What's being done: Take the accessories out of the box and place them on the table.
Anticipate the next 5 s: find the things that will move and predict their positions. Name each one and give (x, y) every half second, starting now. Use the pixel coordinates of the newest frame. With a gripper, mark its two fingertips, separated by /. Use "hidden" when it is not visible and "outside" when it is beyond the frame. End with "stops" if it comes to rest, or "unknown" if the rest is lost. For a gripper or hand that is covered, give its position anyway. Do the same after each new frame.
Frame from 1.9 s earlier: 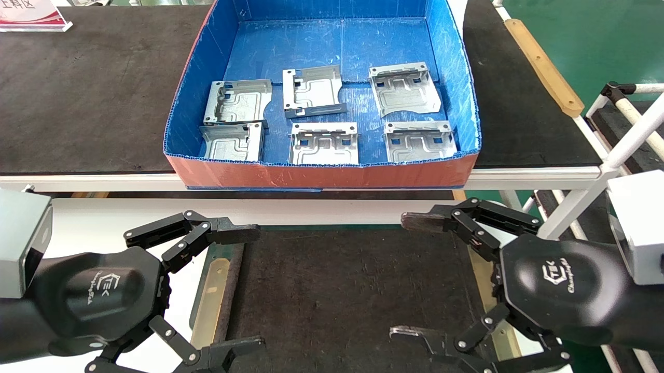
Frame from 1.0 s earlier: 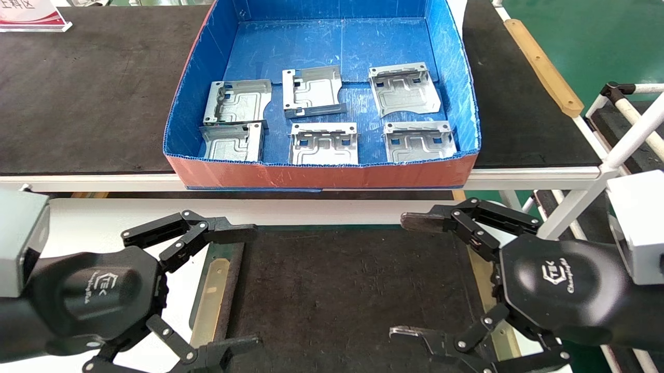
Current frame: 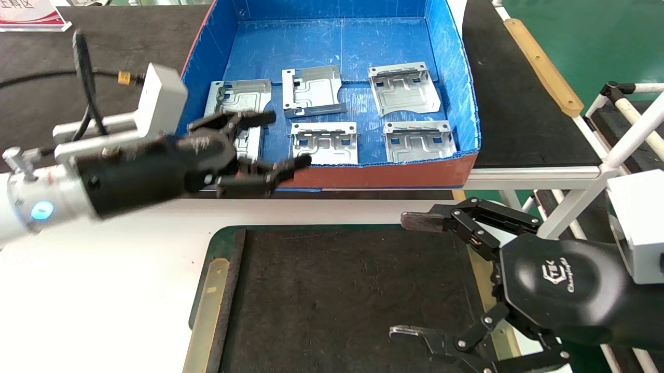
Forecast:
stamped metal bracket: (312, 91) (312, 91) (312, 91) (312, 91) (312, 91) (313, 92) (315, 94) (317, 95) (316, 84) (314, 75) (322, 123)
robot's left gripper: (296, 149)/(269, 114) (299, 104)/(267, 81) (305, 95)/(273, 78) (309, 87)/(275, 70) (305, 91)/(272, 76) (304, 90)/(273, 76) (302, 88)/(279, 78) (296, 83)/(287, 79) (293, 68)/(288, 65) (293, 57)/(288, 53) (302, 86)/(298, 81)
robot's right gripper: (423, 317)/(426, 233) (423, 317)/(426, 233) (423, 317)/(426, 233) (423, 317)/(426, 233) (423, 317)/(426, 233) (423, 316)/(426, 233) (418, 309)/(421, 237) (410, 290)/(412, 250) (407, 276)/(408, 262) (408, 279)/(409, 259) (412, 295)/(414, 246)

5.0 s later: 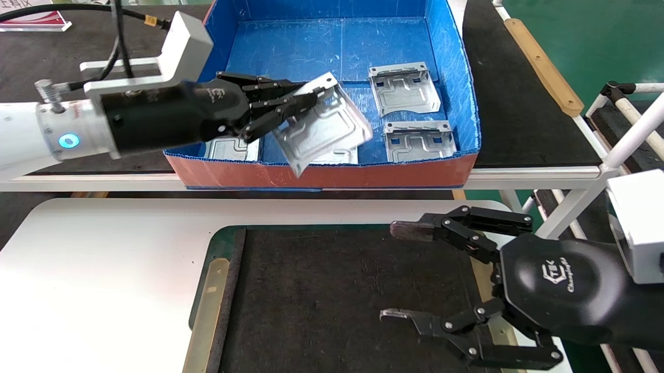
stamped metal bracket: (322, 123) (312, 195) (332, 255) (366, 296) (374, 293) (377, 297) (399, 316) (411, 295) (424, 291) (434, 295) (432, 296)
robot's left gripper: (302, 86)/(298, 81) (302, 152)/(300, 144) (329, 222)/(328, 213) (363, 254)/(361, 246) (367, 256)/(365, 248) (371, 260)/(369, 252) (397, 278)/(396, 271) (402, 263)/(401, 256) (418, 261)/(417, 255) (426, 263)/(425, 257) (426, 267)/(425, 260)
robot's right gripper: (412, 295)/(414, 246) (420, 311)/(423, 235) (423, 316)/(426, 232) stops

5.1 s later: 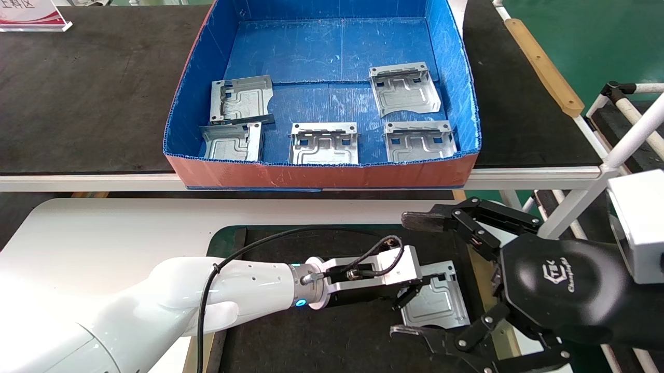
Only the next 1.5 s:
robot's left gripper: (426, 267)/(425, 260) (426, 271)/(423, 256) (425, 277)/(415, 246) (407, 268)/(389, 225)

